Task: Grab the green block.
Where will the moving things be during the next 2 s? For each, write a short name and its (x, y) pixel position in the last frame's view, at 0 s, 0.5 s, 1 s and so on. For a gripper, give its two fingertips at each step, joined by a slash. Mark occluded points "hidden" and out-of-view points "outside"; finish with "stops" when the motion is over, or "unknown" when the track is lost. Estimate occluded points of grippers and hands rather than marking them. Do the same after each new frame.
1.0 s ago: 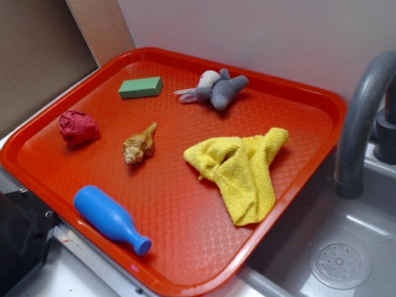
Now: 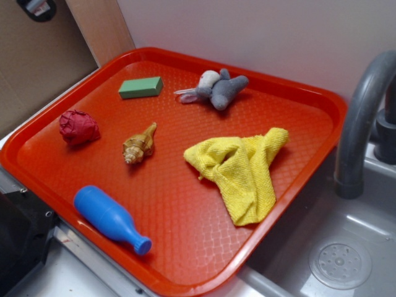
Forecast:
black robot gripper: (43, 20)/(57, 0) (64, 39)/(77, 1) (116, 78)/(127, 38) (140, 105)/(148, 69) (138, 110)/(148, 77)

